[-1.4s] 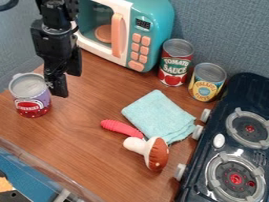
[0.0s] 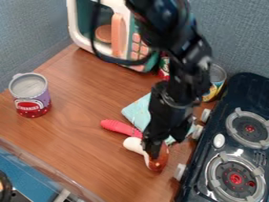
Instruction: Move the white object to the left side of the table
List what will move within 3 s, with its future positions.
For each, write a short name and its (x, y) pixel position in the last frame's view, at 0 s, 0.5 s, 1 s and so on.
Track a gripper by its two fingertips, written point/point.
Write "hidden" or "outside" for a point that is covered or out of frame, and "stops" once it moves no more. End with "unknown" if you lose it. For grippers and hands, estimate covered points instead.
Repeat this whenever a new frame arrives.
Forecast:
plush mushroom with white stem and brown cap: (149, 152) (148, 153) (140, 152) (119, 124) (98, 98) (87, 89) (83, 89)
black robot gripper: (154, 158)/(180, 141) (150, 161)/(170, 147) (146, 159)/(156, 148) (126, 128)/(134, 118) (103, 97)/(110, 89) (91, 88)/(97, 80) (87, 87)/(93, 80)

